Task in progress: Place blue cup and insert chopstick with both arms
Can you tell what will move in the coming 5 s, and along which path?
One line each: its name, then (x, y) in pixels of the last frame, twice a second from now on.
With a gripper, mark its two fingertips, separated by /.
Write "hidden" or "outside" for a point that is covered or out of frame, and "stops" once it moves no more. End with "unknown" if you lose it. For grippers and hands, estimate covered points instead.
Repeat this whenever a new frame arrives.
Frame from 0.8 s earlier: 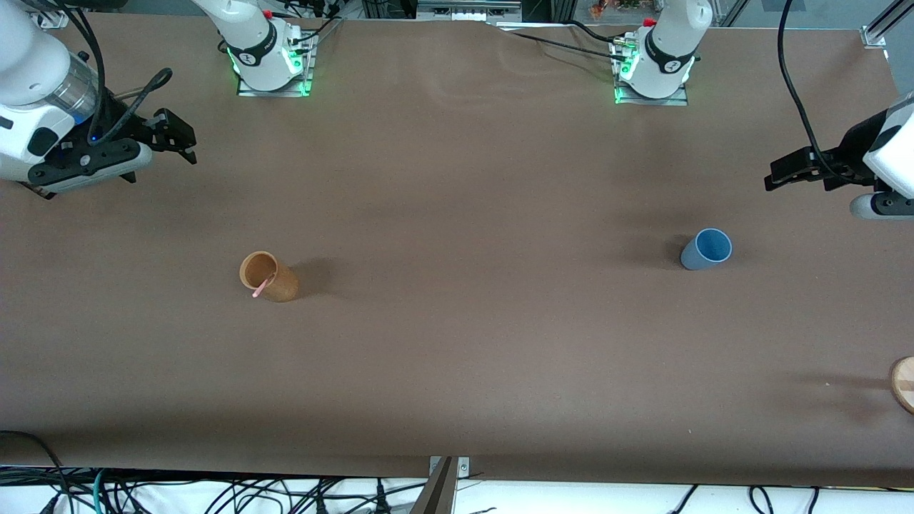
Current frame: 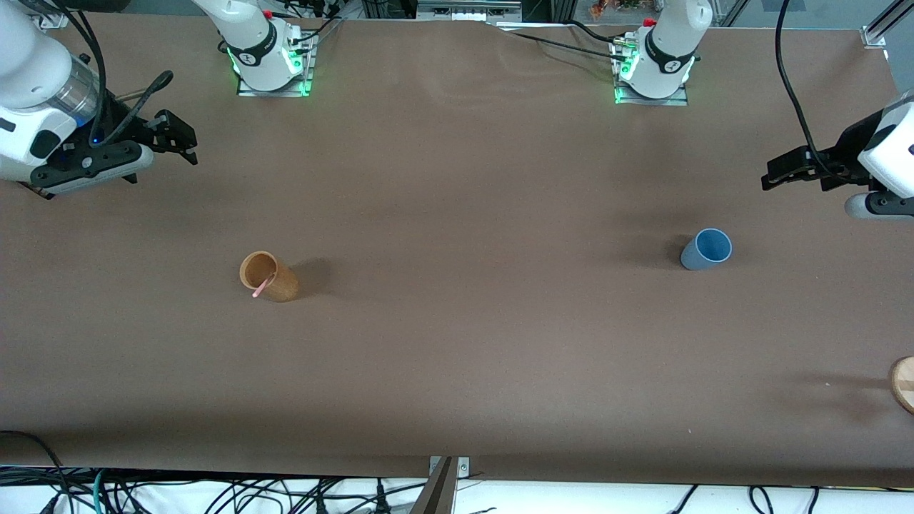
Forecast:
blue cup: (706, 248) (706, 248) (706, 248) (706, 248) (706, 248) (706, 248) (703, 250) (668, 258) hidden hidden hidden
pink chopstick: (261, 288) (261, 288) (261, 288) (261, 288) (261, 288) hidden hidden hidden hidden hidden (250, 236)
robot's left gripper: (765, 183)/(820, 184) (755, 195)/(807, 195) (717, 237)/(763, 237) (694, 263)/(736, 263) (680, 253)/(721, 253) (667, 248)/(705, 249) (681, 251)/(691, 251) (673, 260)/(675, 260) (537, 246)/(539, 246) (475, 252)/(477, 251) (470, 262)/(477, 257)
robot's right gripper: (137, 179)/(192, 162) (140, 180)/(194, 163) (145, 181)/(198, 164) (168, 205)/(217, 189) (219, 258)/(262, 242) (241, 285)/(280, 270) (254, 289)/(273, 281) (259, 289)/(262, 288) (228, 274)/(232, 272) (214, 239)/(218, 237) (244, 238)/(247, 236)

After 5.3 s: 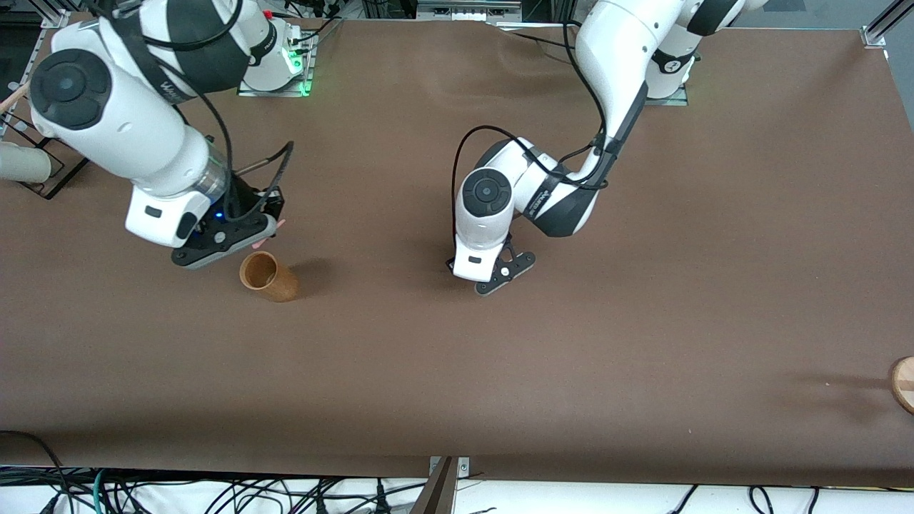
pink chopstick: (269, 234) (342, 237) (433, 246) (461, 255) (473, 245) (471, 245) (473, 257) stops
robot's left gripper: (466, 269)/(486, 257) (490, 241)/(531, 220) (645, 223)/(698, 221) (780, 207)/(836, 199) (790, 180)/(849, 183) (775, 167)/(833, 173) stops
robot's right gripper: (265, 236)/(269, 234) (344, 234)/(347, 233) (436, 247)/(439, 246) (462, 260)/(466, 259) (474, 249)/(477, 248) (467, 248)/(471, 248) (451, 250)/(474, 247) (397, 231)/(446, 230) (285, 222)/(340, 215) (167, 180)/(223, 166) (138, 170)/(192, 154)

